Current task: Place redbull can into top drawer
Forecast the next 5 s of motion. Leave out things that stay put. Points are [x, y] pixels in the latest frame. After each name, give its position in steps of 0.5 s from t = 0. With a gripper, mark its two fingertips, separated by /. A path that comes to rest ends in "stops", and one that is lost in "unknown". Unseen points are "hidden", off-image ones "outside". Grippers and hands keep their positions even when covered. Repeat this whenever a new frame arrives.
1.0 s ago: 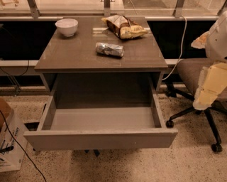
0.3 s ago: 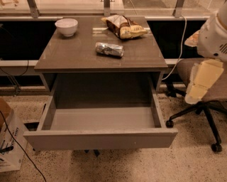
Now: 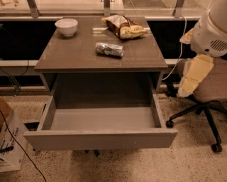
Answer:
silver Red Bull can: [110, 50] [110, 50] [110, 50] [110, 50] [110, 50] [110, 50] [110, 50] [110, 50] [110, 50] [111, 48] [113, 43]
robot gripper: [183, 94]/[182, 85] [173, 84]/[172, 75] [162, 74]/[162, 65] [152, 66]/[152, 58] [142, 65]/[142, 57] [131, 64]/[131, 56] [121, 64]/[122, 56] [115, 64]/[116, 55] [111, 61]/[113, 52] [115, 54]/[116, 48] [118, 49]/[119, 43]

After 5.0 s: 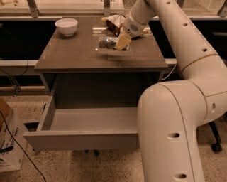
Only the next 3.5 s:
silver Red Bull can: [113, 43] [117, 53] [123, 68] [126, 86] [127, 102] [126, 105] [126, 107] [125, 111]
robot gripper: [118, 49]/[119, 43] [122, 59]/[123, 52] [128, 74]/[129, 67] [133, 92]/[133, 85] [133, 108]/[133, 100] [131, 110]/[132, 103] [130, 112]/[131, 106] [128, 115]/[131, 105]

